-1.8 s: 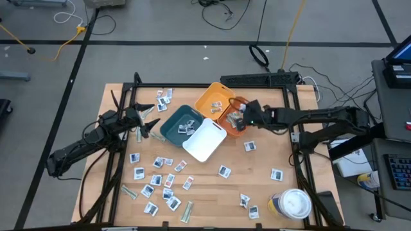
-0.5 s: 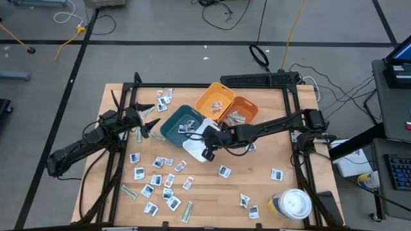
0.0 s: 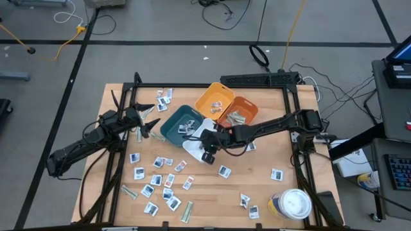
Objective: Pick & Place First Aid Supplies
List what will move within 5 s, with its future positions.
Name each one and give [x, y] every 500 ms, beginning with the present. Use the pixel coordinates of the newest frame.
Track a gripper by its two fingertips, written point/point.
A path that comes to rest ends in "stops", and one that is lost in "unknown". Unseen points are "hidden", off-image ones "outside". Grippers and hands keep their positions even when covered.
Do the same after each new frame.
robot's right gripper: [202, 144]/[203, 142] [208, 151]/[210, 143] [228, 153]/[230, 146] [241, 145]/[245, 139] [246, 146]/[250, 140] [248, 147]/[250, 142] [249, 145]/[249, 145] [247, 141]/[247, 141] [233, 136]/[233, 136] [209, 136]/[209, 136] [205, 139]/[205, 139]

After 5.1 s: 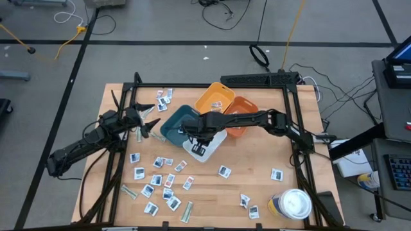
robot's right gripper: [203, 140]/[203, 139] [201, 142]/[202, 138] [206, 143]/[210, 135] [217, 143]/[221, 136] [247, 152]/[253, 146] [270, 164]/[278, 160] [268, 174]/[275, 171] [270, 176]/[276, 173] [272, 173]/[273, 173] [273, 165]/[273, 165] [260, 156]/[260, 156]

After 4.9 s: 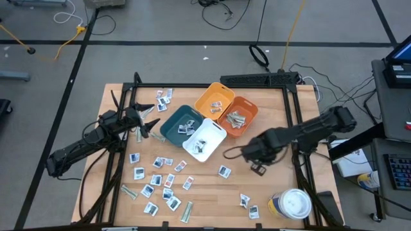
robot's right gripper: [267, 158]/[267, 158] [231, 144]/[231, 144] [207, 138]/[207, 138] [203, 144]/[204, 143] [200, 146]/[204, 138] [199, 142]/[207, 136] [208, 159]/[214, 150] [221, 168]/[227, 159] [226, 172]/[231, 163] [224, 174]/[228, 165] [223, 171]/[223, 171]

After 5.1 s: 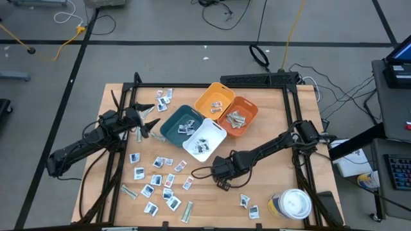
robot's right gripper: [223, 171]/[223, 171] [233, 164]/[233, 164] [231, 155]/[231, 155] [215, 136]/[215, 135] [208, 135]/[208, 135] [206, 139]/[206, 139] [203, 141]/[208, 135] [210, 137]/[218, 134] [218, 153]/[227, 151] [227, 181]/[236, 178] [237, 197]/[246, 193]

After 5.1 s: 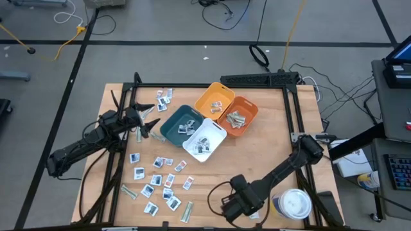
robot's right gripper: [238, 198]/[247, 194] [237, 203]/[245, 198] [241, 203]/[244, 200] [243, 193]/[243, 193] [254, 170]/[255, 170] [238, 155]/[238, 155] [215, 136]/[216, 136] [207, 137]/[207, 136] [205, 138]/[206, 137] [203, 142]/[209, 134] [206, 140]/[216, 136]

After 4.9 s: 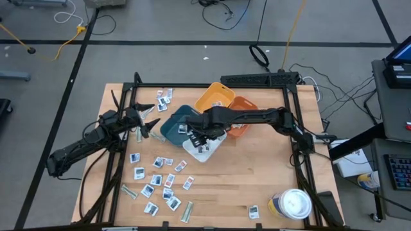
robot's right gripper: [205, 138]/[214, 133] [216, 157]/[226, 153] [234, 190]/[244, 185] [244, 208]/[255, 204] [243, 214]/[253, 210] [240, 216]/[247, 214] [243, 211]/[243, 211] [244, 196]/[244, 196] [239, 174]/[239, 174] [228, 147]/[228, 147] [213, 137]/[213, 137]

